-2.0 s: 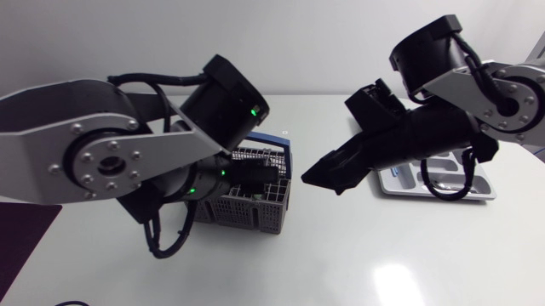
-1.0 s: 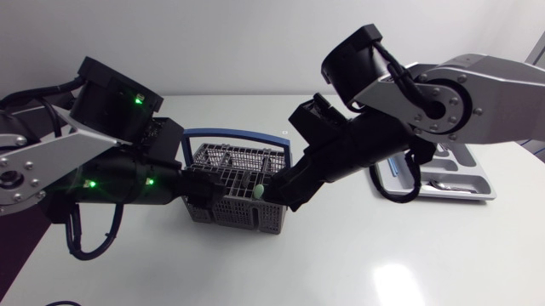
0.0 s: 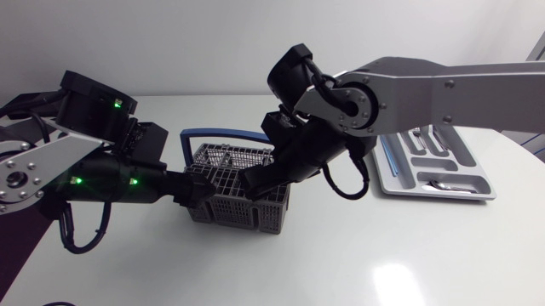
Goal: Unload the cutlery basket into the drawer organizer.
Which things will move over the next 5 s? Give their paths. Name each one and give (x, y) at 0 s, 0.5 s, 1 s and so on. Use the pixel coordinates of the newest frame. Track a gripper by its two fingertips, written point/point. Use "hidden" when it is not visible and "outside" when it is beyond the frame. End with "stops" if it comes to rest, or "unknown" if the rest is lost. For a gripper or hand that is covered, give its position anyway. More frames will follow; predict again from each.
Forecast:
light green spoon: hidden (259, 198) (259, 198) (259, 199) (260, 195) (262, 186) (278, 175) (345, 170) (438, 173) (455, 177) (444, 183)
robot's left gripper: (186, 191)/(217, 198) (187, 191)/(219, 199) (187, 192)/(217, 202) (189, 192)/(218, 202) (191, 194)/(220, 206) (195, 196)/(224, 209) (196, 197)/(226, 210) (200, 199)/(230, 212) stops
robot's right gripper: (245, 199)/(281, 185) (242, 195)/(281, 194) (241, 194)/(272, 196) (253, 193)/(266, 194) (255, 191)/(257, 191) (256, 186)/(256, 186) (270, 177)/(270, 177) (346, 157)/(346, 157) (444, 172)/(444, 172) (451, 175)/(451, 175) (419, 162)/(447, 167)

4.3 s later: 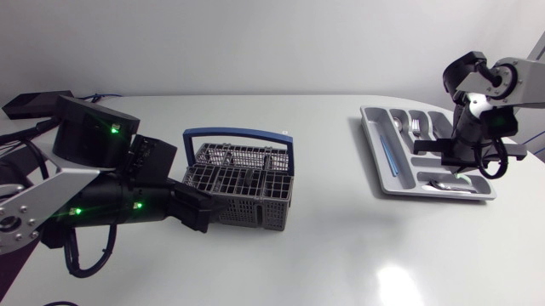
light green spoon: (460, 174) (448, 180) (437, 186) (437, 186) (443, 187) stops
robot's left gripper: (199, 199)/(230, 213) (198, 198)/(230, 212) (198, 198)/(230, 212) (198, 198)/(230, 213) (199, 199)/(230, 213) (199, 198)/(231, 212) (197, 196)/(229, 210) (192, 190)/(224, 201) stops
robot's right gripper: (454, 174)/(454, 174) (437, 166)/(445, 167) (407, 147)/(444, 156) (411, 171)/(417, 173) (425, 187)/(425, 188) (417, 179)/(417, 179) (336, 167)/(352, 169) (270, 182)/(304, 185) (244, 169)/(274, 172) (243, 179)/(262, 180) (247, 181)/(253, 181)

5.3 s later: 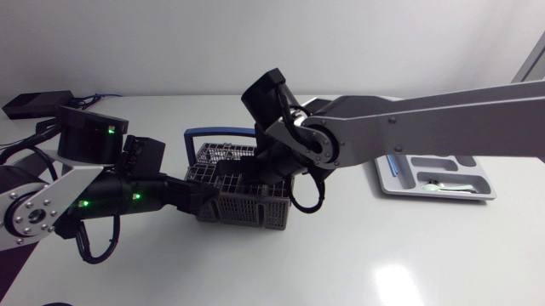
small metal spoon: hidden (247, 177) (251, 159) (302, 170) (373, 169) (439, 168) (471, 174) (461, 182) (450, 184) (450, 184) hidden
robot's left gripper: (191, 191)/(221, 199) (191, 192)/(221, 199) (191, 192)/(221, 200) (196, 185)/(227, 193) (210, 186)/(241, 194) (197, 170)/(231, 177) (191, 175)/(225, 183) (188, 178)/(223, 186) (179, 180)/(214, 188) (155, 183)/(190, 188) (149, 186)/(182, 189)
robot's right gripper: (248, 181)/(249, 181) (243, 163)/(243, 163) (247, 140)/(247, 140) (304, 149)/(304, 149) (375, 154)/(375, 154) (441, 153)/(441, 153) (464, 160)/(464, 160) (457, 172)/(458, 172) (429, 169)/(464, 166) (370, 154)/(407, 150) (299, 204)/(336, 193)

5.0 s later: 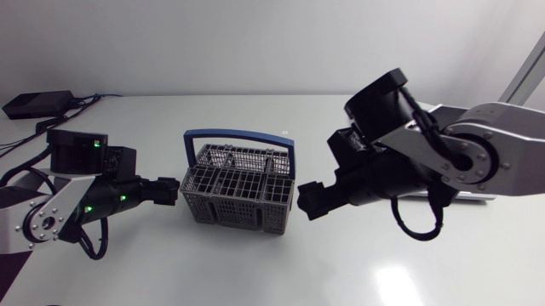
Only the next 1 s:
gray cutlery basket with blue handle: (239, 184) (249, 183) (251, 179)
robot's left gripper: (149, 186)/(182, 189) (167, 196)/(197, 201) (164, 191)/(195, 196)
robot's right gripper: (299, 204)/(336, 193) (282, 217)/(317, 206) (288, 205)/(321, 197)

